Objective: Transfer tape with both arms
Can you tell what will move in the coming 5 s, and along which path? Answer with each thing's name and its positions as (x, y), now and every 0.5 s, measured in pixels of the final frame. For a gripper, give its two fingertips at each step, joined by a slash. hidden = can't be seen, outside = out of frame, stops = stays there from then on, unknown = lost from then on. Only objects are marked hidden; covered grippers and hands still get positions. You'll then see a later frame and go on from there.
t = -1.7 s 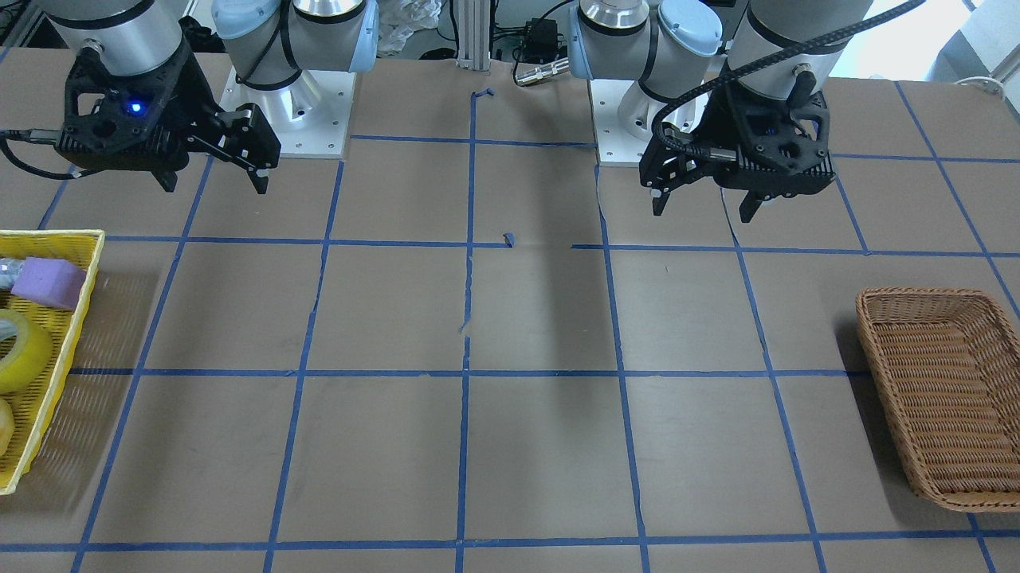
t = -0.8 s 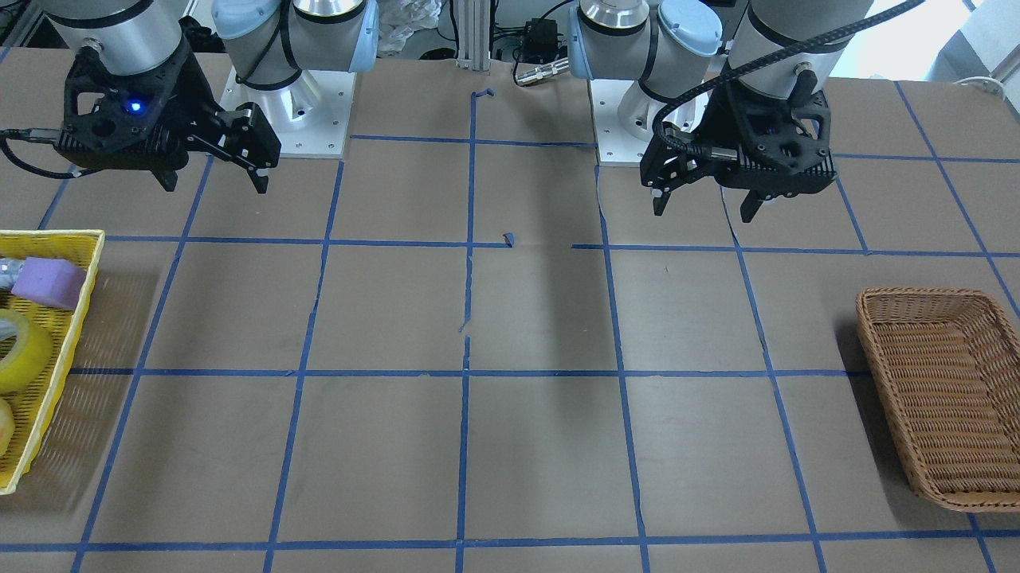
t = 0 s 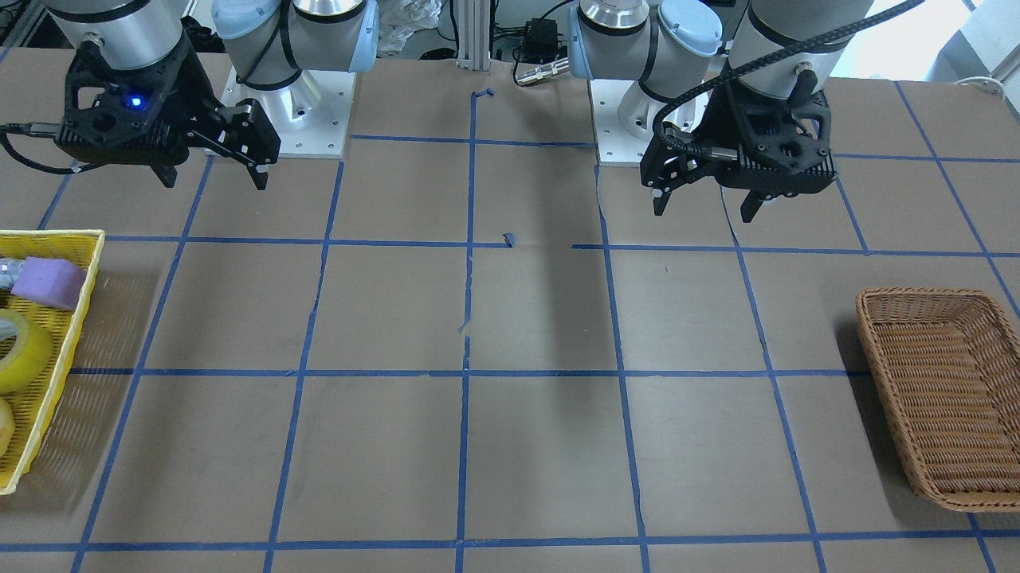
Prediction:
yellow tape roll: (11, 350) (11, 350) (11, 350) (11, 350) (11, 350) (11, 350) (11, 350) (11, 350) (9, 349) (39, 347) (116, 344)
robot's right gripper: (261, 183)/(177, 181) (262, 177)/(179, 175) (263, 174)/(182, 171) (247, 188)/(165, 183) (108, 246)/(31, 231) outside outside (26, 366)/outside (38, 368)/outside (18, 360)/(5, 355) (2, 348)/outside

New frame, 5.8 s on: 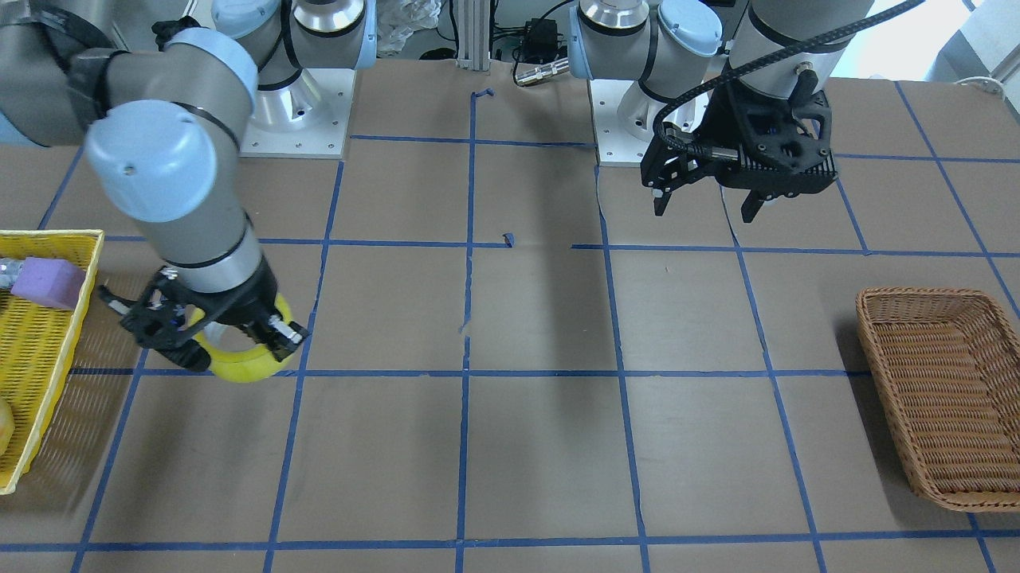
yellow tape roll: (242, 339) (318, 353) (393, 367) (468, 381) stops
robot's left gripper: (740, 218)/(661, 212) (739, 218)/(661, 213) (740, 218)/(661, 212) (740, 218)/(661, 212) (739, 218)/(660, 213) (741, 235)/(662, 230) (717, 313)/(641, 310) (657, 403)/(587, 396) (569, 402)/(504, 390) (538, 393)/(478, 378) (525, 394)/(476, 383)
robot's right gripper: (282, 353)/(270, 345) (429, 379)/(418, 370) (486, 395)/(477, 386) (498, 398)/(475, 376) (425, 391)/(372, 354) (292, 310)/(222, 285) (253, 276)/(171, 261) (256, 263)/(175, 249) (264, 229)/(181, 222) (274, 221)/(191, 220) (277, 221)/(195, 221)

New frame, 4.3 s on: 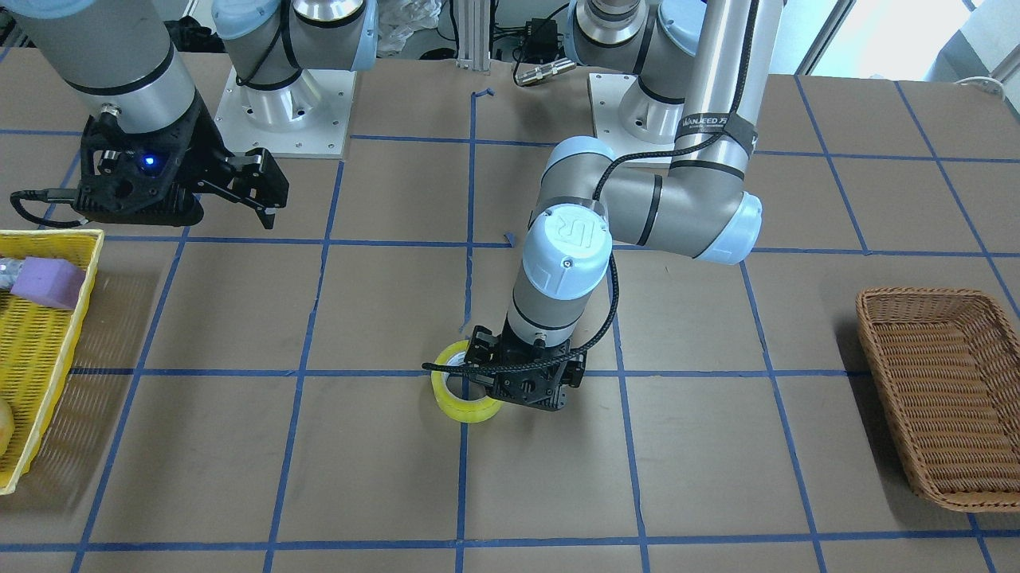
yellow tape roll: (470, 380) (470, 380) (477, 382) (498, 388) (542, 392) (752, 382) (925, 376) (937, 388) (949, 400) (959, 411) (959, 411)
robot's left gripper: (547, 394)/(486, 381) (529, 391)/(475, 379) (515, 399)/(482, 392) (506, 402)/(493, 399) (581, 406)/(567, 403) (809, 395)/(792, 392) (989, 389)/(973, 386) (1018, 403)/(1003, 399) (1013, 417)/(997, 413) outside/(1011, 405) outside/(968, 369)

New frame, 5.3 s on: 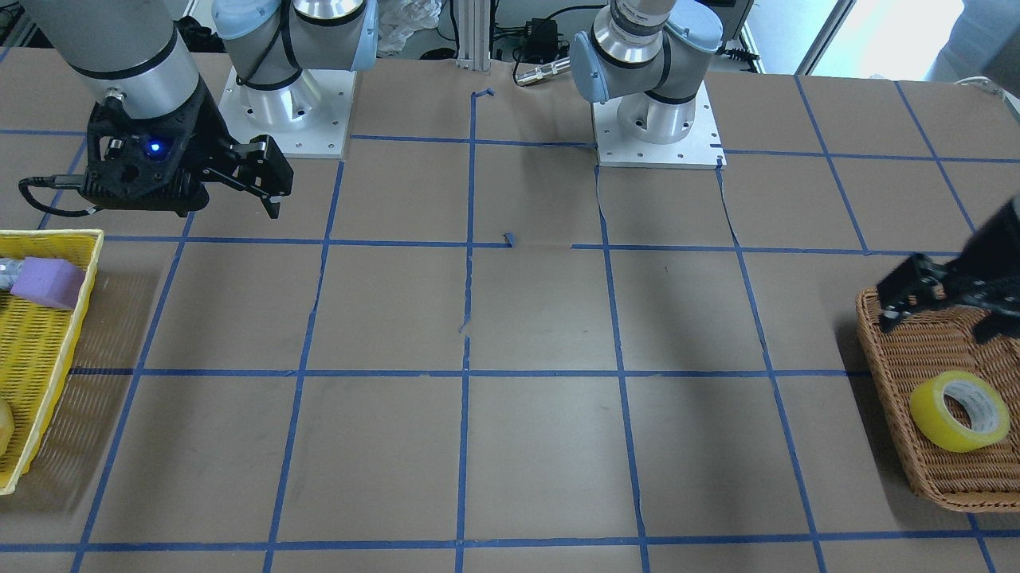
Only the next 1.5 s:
robot's left gripper: (976, 340)/(891, 330) (807, 230)/(723, 234) (758, 209)/(680, 210) (759, 204)/(681, 203)

